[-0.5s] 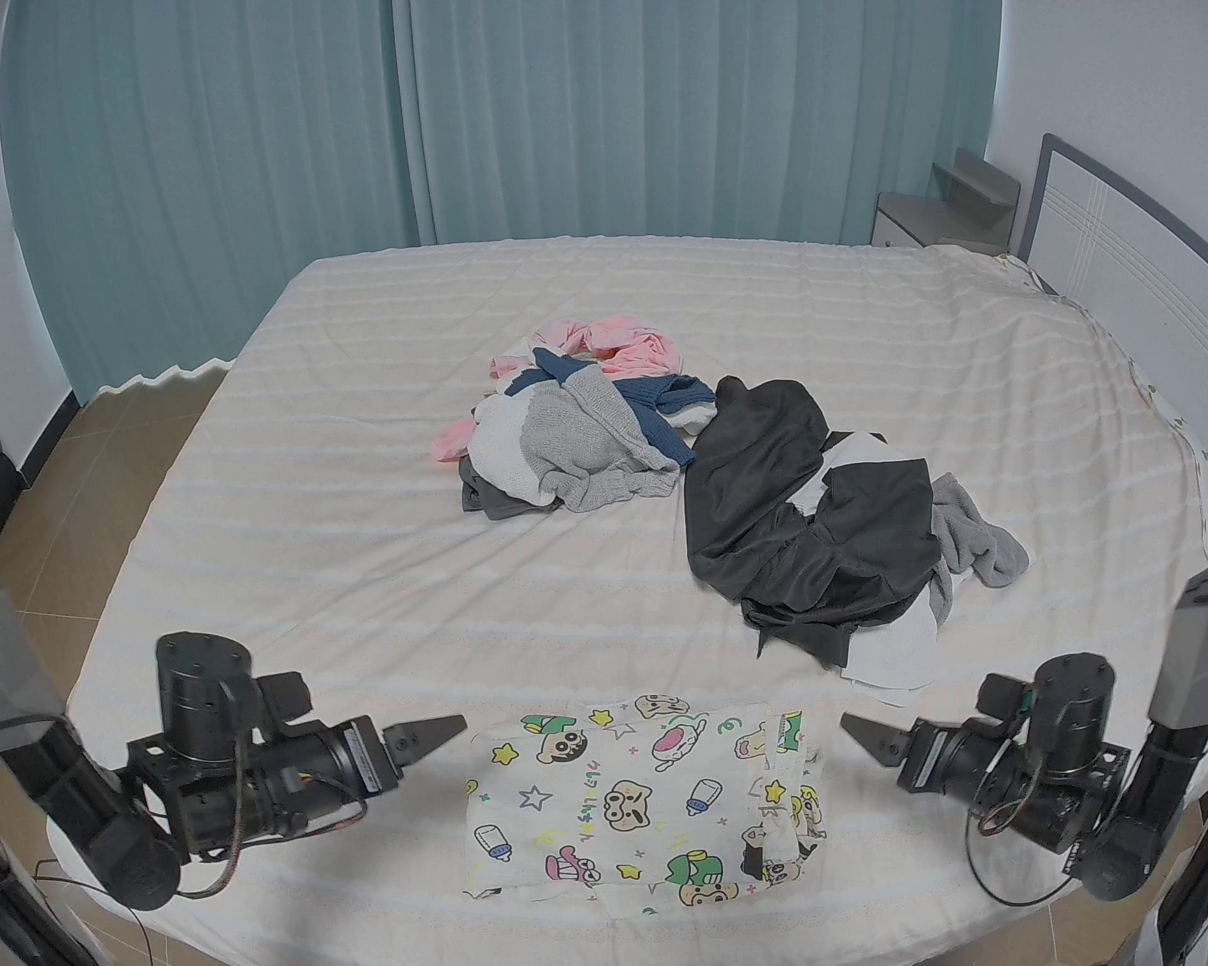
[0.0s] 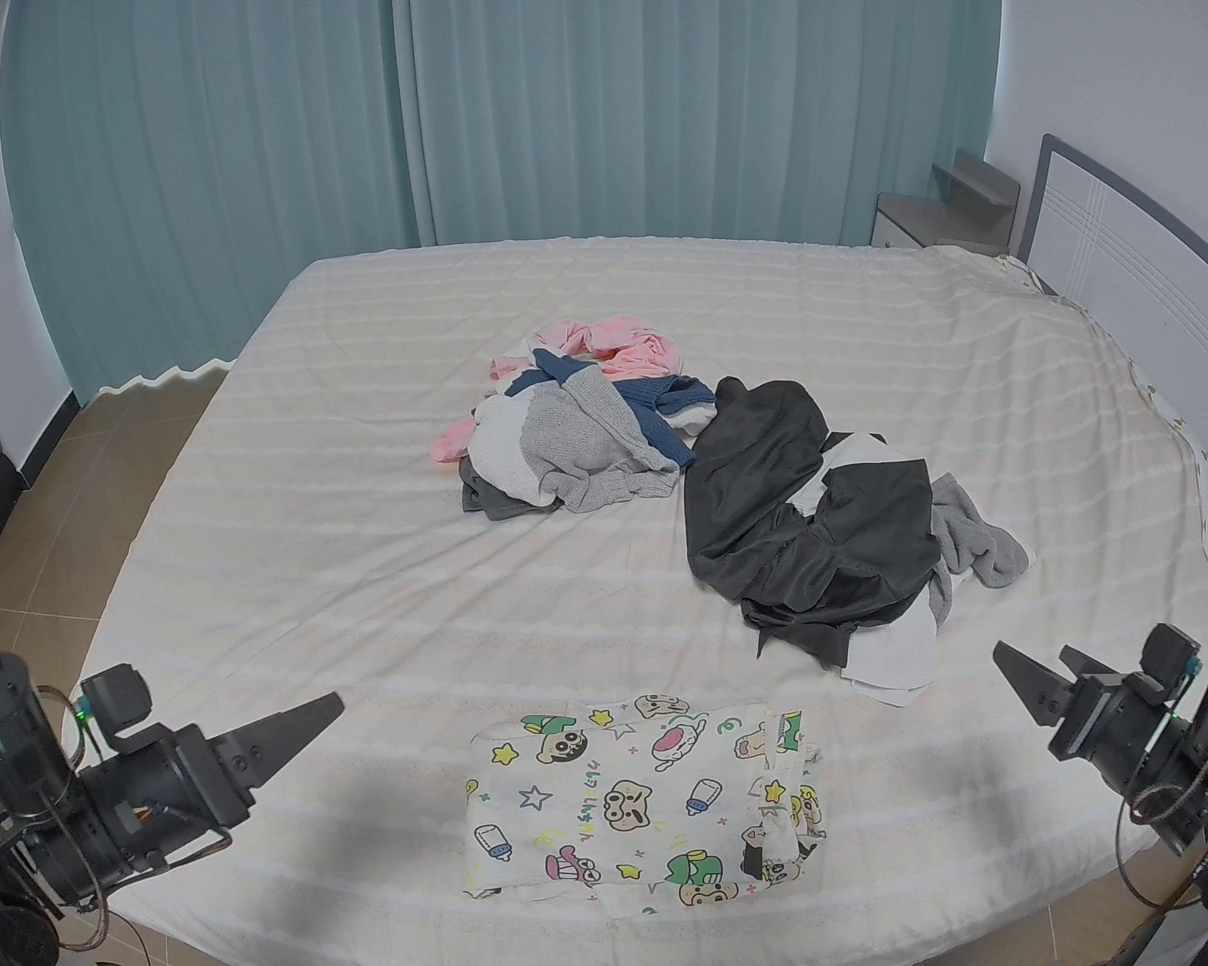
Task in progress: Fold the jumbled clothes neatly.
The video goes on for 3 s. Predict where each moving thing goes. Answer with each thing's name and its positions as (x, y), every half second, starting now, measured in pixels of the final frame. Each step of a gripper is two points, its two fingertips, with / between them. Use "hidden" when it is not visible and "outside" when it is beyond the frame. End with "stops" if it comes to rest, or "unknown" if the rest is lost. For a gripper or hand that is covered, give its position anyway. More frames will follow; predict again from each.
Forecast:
robot's left gripper: (278, 720)/(328, 704) (177, 826)/(217, 858) (55, 806)/(129, 849) (46, 817)/(97, 826) (38, 807)/(102, 836) outside/(37, 790) (56, 804)/(134, 843)
robot's right gripper: (1005, 638)/(1066, 645) (1131, 679)/(1178, 683) (1139, 798)/(1201, 762) (1125, 822)/(1193, 770) stops

